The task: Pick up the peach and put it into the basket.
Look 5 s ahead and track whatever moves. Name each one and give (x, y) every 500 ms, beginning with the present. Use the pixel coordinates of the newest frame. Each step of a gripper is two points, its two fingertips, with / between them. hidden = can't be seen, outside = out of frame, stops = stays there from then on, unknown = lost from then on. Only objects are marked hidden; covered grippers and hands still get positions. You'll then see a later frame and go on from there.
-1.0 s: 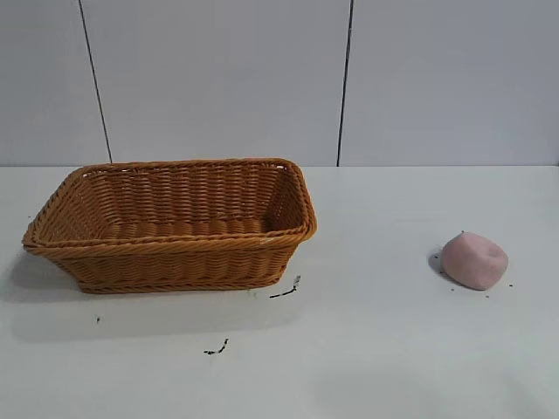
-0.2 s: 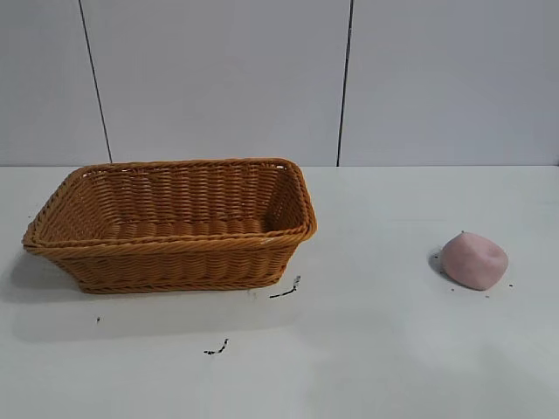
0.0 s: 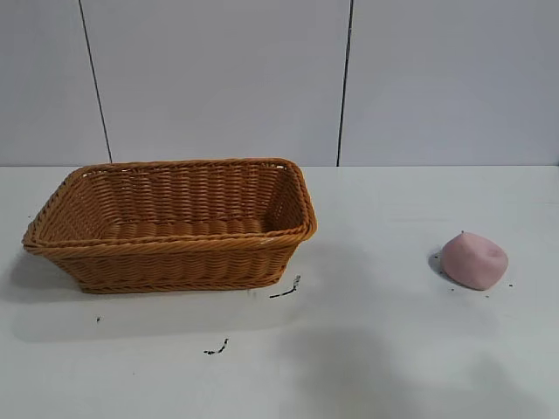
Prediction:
pink peach: (474, 260) (474, 260) (474, 260) (474, 260) (479, 255) (489, 153) (466, 28) (291, 24) (183, 133) (201, 209) (188, 227)
black robot gripper: outside (520, 145)/(557, 147) (456, 206)/(542, 207) (444, 261)/(526, 261) (473, 266)/(491, 255) (485, 164)/(500, 153) (460, 37)/(476, 29) (284, 31)/(300, 24) (180, 146)/(198, 134) (175, 219)/(223, 205) (169, 154)/(246, 141)

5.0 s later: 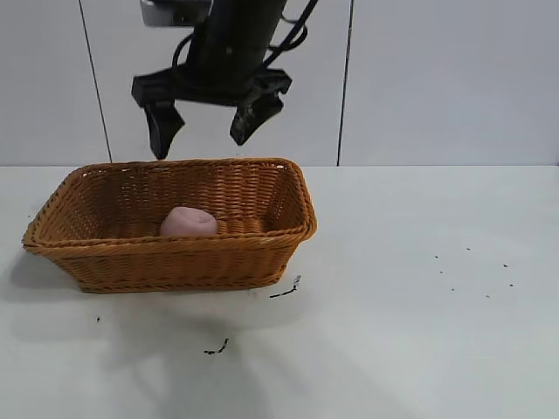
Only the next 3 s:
black robot gripper: (161, 159)/(238, 145) (280, 112)/(353, 104) (434, 100)/(510, 101) (448, 73)/(528, 77) outside outside outside

